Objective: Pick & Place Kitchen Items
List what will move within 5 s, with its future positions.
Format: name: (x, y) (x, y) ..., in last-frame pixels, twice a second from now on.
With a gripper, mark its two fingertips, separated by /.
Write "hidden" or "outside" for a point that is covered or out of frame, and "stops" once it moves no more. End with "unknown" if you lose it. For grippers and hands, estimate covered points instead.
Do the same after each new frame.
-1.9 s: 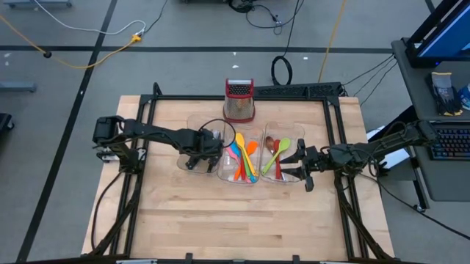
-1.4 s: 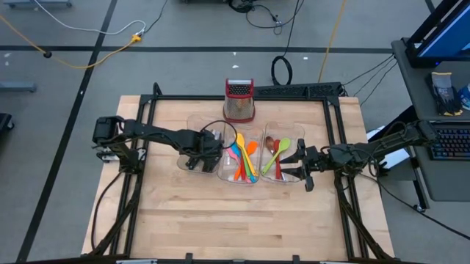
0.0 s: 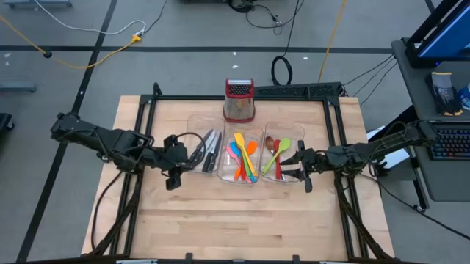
robot's left gripper: (192, 162)/(192, 169) (195, 182)/(193, 189) (186, 179)/(182, 185) (183, 163)/(181, 169) stops
robot's right gripper: (280, 171)/(279, 164) (280, 172)/(279, 165) (280, 171)/(280, 164) (288, 169)/(287, 162) (293, 169)/(292, 162) stops

